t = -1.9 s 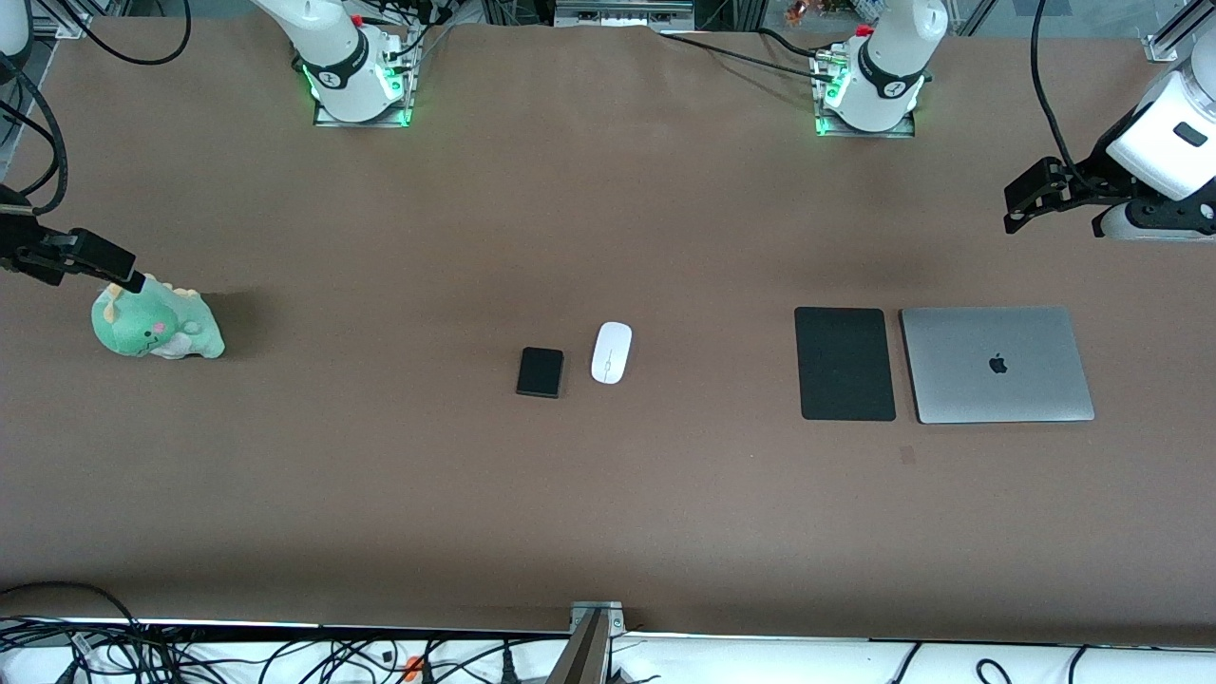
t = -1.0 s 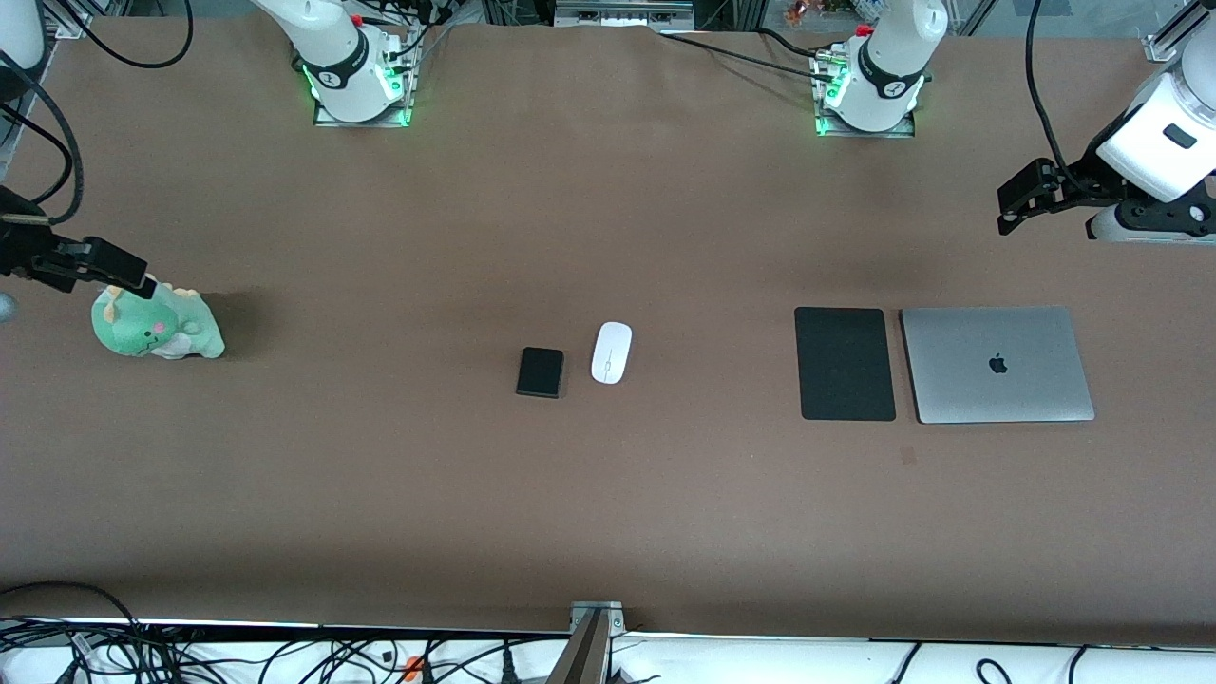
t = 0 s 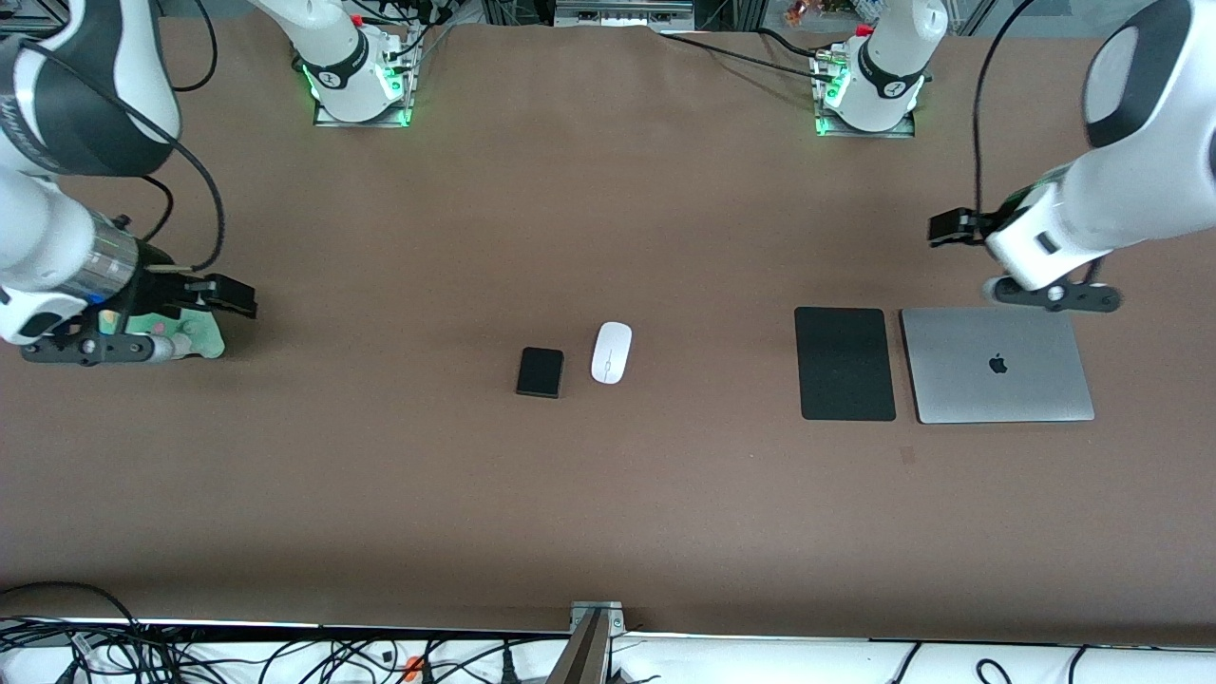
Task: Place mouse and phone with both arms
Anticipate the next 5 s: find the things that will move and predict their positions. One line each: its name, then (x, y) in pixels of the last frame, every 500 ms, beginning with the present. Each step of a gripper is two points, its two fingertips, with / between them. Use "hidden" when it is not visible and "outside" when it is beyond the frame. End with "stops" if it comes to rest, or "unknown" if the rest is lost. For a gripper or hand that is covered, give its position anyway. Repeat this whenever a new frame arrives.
white computer mouse: (610, 352) (610, 352) (610, 352) (610, 352) (610, 352) (618, 355) (667, 361) hidden (847, 376) (838, 374) (832, 372)
robot's left gripper: (935, 239)/(1004, 246) (781, 296)/(837, 311) (625, 337)/(676, 349) (593, 346)/(641, 356) (586, 345)/(632, 356) (591, 353)/(621, 362) (651, 360)/(684, 363) (787, 371)/(822, 373) (824, 381)/(857, 383) (817, 375)/(849, 378) (815, 375)/(865, 379)
robot's right gripper: (182, 312)/(251, 312) (283, 345)/(345, 351) (310, 347)/(369, 359) (309, 348)/(368, 359) (312, 348)/(371, 360) (316, 348)/(375, 359) (316, 348)/(375, 359) (372, 350)/(432, 355) (461, 361)/(516, 359) (507, 368)/(558, 368) (511, 379)/(559, 382)

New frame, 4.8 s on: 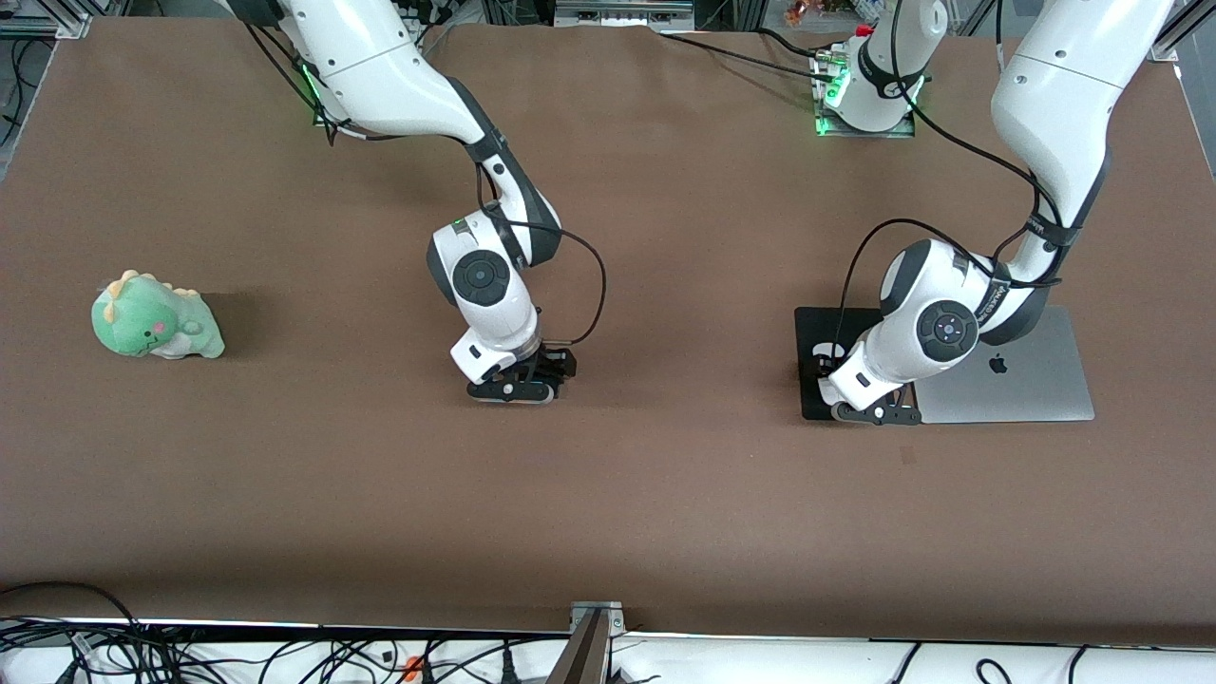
small black phone: (540, 372) (540, 372) (540, 372) (509, 382) (430, 392) (335, 386) (295, 367) (282, 355) stops
robot's left gripper: (814, 374)/(861, 378) (832, 379)/(886, 383) (893, 350)/(959, 356) (959, 312)/(1037, 313) (1019, 274)/(1100, 269) (1021, 254)/(1102, 249) stops
robot's right gripper: (510, 375)/(559, 378) (511, 380)/(559, 384) (519, 379)/(558, 382) (510, 377)/(551, 379) (400, 412)/(444, 409) (310, 402)/(355, 400) (269, 378)/(311, 376) (257, 363)/(297, 363) (251, 359)/(300, 358) (243, 368)/(295, 364) (165, 339)/(226, 331)

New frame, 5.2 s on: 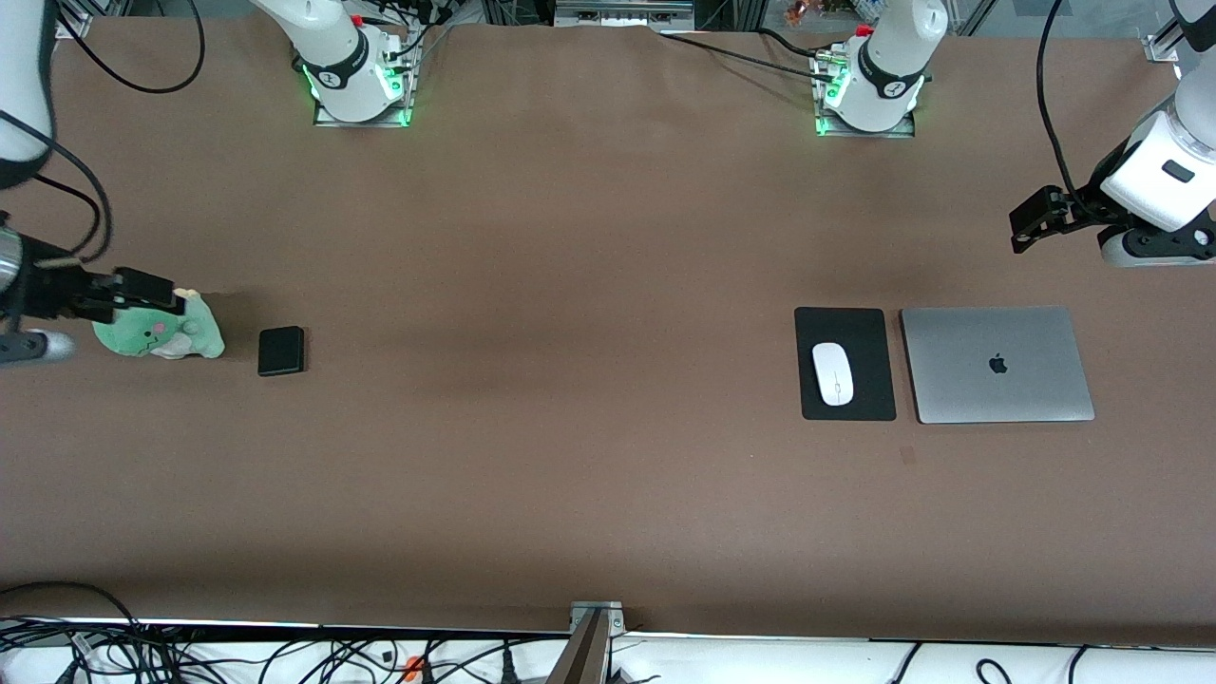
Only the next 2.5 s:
robot's right gripper: (113, 314)/(178, 307) (54, 279)/(134, 277) (51, 291)/(131, 289) (51, 297)/(131, 296) (51, 296)/(131, 295) (49, 282)/(129, 281)

